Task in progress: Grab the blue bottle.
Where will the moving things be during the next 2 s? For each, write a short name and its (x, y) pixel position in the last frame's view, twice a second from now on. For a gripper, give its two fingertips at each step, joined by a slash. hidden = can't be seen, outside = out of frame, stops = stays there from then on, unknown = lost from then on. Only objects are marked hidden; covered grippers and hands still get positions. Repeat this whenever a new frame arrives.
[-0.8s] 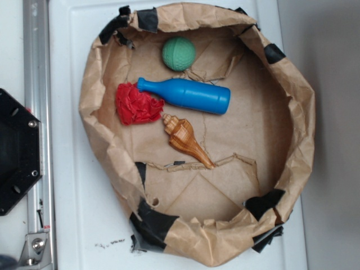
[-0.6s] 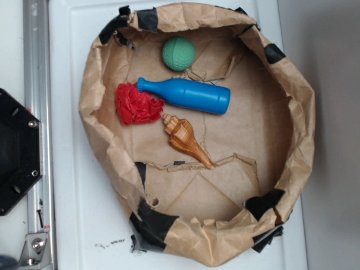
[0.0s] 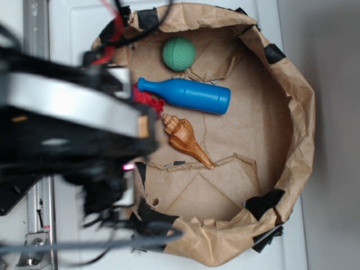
brown spiral seashell: (186, 140) (184, 139) (179, 136) (173, 134) hidden
crumpled red paper: (137, 105) (136, 105) (132, 105) (127, 105) hidden
robot's right gripper: (114, 98)/(114, 171) (195, 83)/(191, 135) (210, 80)/(205, 127) (218, 86)/(213, 122) (204, 86)/(197, 136)

